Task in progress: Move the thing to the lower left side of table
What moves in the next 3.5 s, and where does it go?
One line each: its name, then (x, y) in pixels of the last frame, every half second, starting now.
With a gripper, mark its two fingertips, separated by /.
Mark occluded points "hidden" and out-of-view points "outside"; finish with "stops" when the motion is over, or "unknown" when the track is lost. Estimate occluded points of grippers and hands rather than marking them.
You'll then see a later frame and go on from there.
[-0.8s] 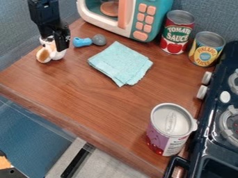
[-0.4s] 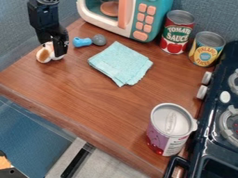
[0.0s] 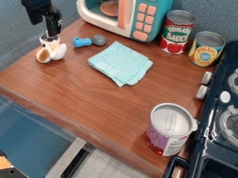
white toy mushroom: (49, 39) (50, 40) (50, 40) (50, 41) (55, 33) (63, 27) (56, 81) (56, 100)
black robot gripper: (53, 36)/(35, 24) (53, 38)/(38, 29) (53, 40)/(42, 34) (53, 42)/(46, 39) (57, 35)/(51, 31) (65, 28)/(58, 25) (58, 85)/(51, 80) (58, 103)/(50, 98)

